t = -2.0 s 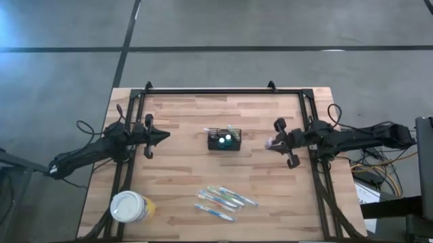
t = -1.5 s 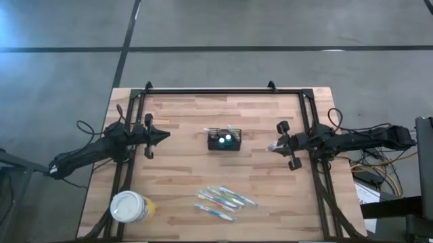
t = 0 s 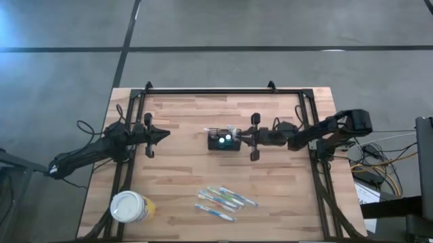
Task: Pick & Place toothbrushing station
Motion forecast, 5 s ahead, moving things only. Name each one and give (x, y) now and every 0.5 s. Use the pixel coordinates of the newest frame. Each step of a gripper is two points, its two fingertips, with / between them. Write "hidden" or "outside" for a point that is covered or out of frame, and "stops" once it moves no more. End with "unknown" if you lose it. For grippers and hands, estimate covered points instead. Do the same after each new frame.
robot's right gripper: (234, 135)/(234, 134) (232, 135)/(232, 135) (229, 137)/(229, 136) (230, 141)/(230, 136) (231, 142)/(232, 134) (255, 133)/(255, 126) (263, 136)/(263, 136) (267, 136)/(267, 136) (275, 135)/(275, 134) (270, 150)/(270, 150) (255, 175)/(255, 175)

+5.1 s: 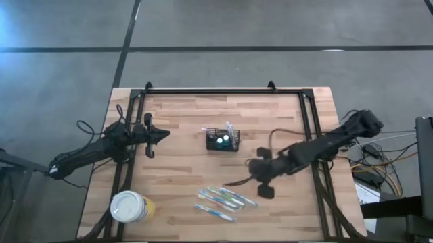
wrapped blue toothbrush: (239, 196) (239, 196) (239, 196) (240, 196) (239, 187) (237, 171) (227, 155) (215, 143) (211, 139) (210, 138) (198, 137)
robot's left gripper: (170, 132)/(170, 134) (170, 134)/(170, 135) (170, 134)/(170, 135) (170, 134)/(170, 135) (170, 134)/(170, 135) (168, 131)/(168, 132) (169, 131)/(169, 132) (191, 129)/(189, 139) (202, 129)/(199, 140) (207, 126)/(205, 136) (205, 133)/(205, 134)
robot's right gripper: (251, 179)/(251, 179) (249, 203)/(249, 194) (247, 207)/(247, 196) (248, 203)/(249, 196) (254, 188)/(254, 187) (238, 172)/(238, 171) (225, 155)/(225, 154) (214, 147)/(214, 146) (211, 140)/(211, 139) stops

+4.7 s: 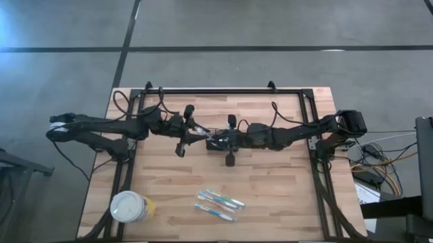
wrapped blue toothbrush: (209, 137) (191, 136) (169, 135) (155, 137) (162, 141) (159, 136) (170, 132) (203, 139) (207, 139) (212, 139) (214, 141)
robot's left gripper: (206, 128)/(205, 134) (199, 134)/(199, 135) (171, 134)/(170, 135) (159, 135)/(159, 136) (166, 139)/(166, 141) (164, 136)/(164, 137) (176, 131)/(176, 132) (204, 136)/(204, 137) (213, 133)/(213, 135) (215, 135)/(215, 136) (218, 136)/(218, 138)
robot's right gripper: (209, 139)/(209, 139) (214, 139)/(214, 134) (243, 135)/(243, 130) (272, 133)/(272, 133) (280, 135)/(280, 135) stops

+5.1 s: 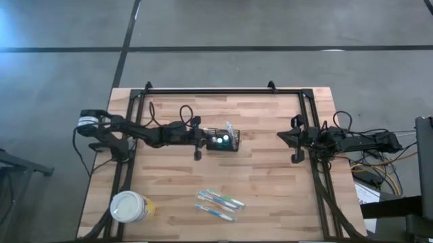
robot's left gripper: (217, 136)/(218, 137) (217, 135)/(217, 138) (214, 131)/(215, 140) (193, 127)/(193, 137) (168, 132)/(168, 132) (165, 140)/(165, 141) (169, 144)/(169, 145) stops
robot's right gripper: (278, 134)/(278, 134) (278, 134)/(278, 134) (278, 133)/(278, 133) (278, 133)/(278, 133) (278, 133)/(278, 133) (278, 133)/(278, 133) (278, 133)/(278, 133) (279, 136)/(279, 136) (265, 142)/(265, 142) (244, 166)/(244, 166) (234, 195)/(234, 194)

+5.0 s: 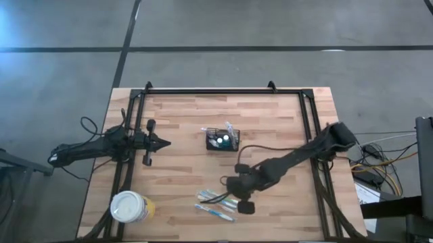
wrapped green toothbrush: (226, 198) (226, 198) (226, 198) (226, 197) (226, 193) (226, 192) (226, 192) (226, 189) (226, 175) (248, 151) (277, 136)
robot's right gripper: (234, 195)/(234, 194) (232, 204)/(231, 195) (233, 207)/(233, 197) (234, 201)/(234, 193) (234, 199)/(233, 193) (234, 198)/(233, 192) (235, 193)/(235, 187) (235, 189)/(235, 188) (233, 178)/(233, 178) (255, 154)/(255, 153) (275, 145)/(275, 144)

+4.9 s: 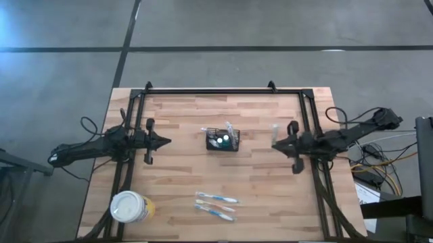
wrapped green toothbrush: (275, 137) (287, 133) (287, 132) (285, 131) (273, 134) (251, 137) (238, 136) (235, 135) (233, 134) stops
robot's left gripper: (170, 141)/(170, 141) (170, 141)/(170, 141) (170, 141)/(170, 141) (169, 135)/(169, 135) (180, 124)/(180, 129) (212, 126)/(210, 135) (225, 127)/(223, 136) (225, 128)/(225, 131) (225, 129)/(225, 130) stops
robot's right gripper: (272, 145)/(272, 145) (282, 140)/(282, 140) (283, 138)/(283, 137) (281, 138)/(281, 137) (273, 138)/(273, 138) (249, 140)/(249, 140) (237, 138)/(237, 137) (236, 137)/(236, 137) (235, 138)/(236, 136) (233, 137)/(235, 129) (221, 142)/(221, 133)

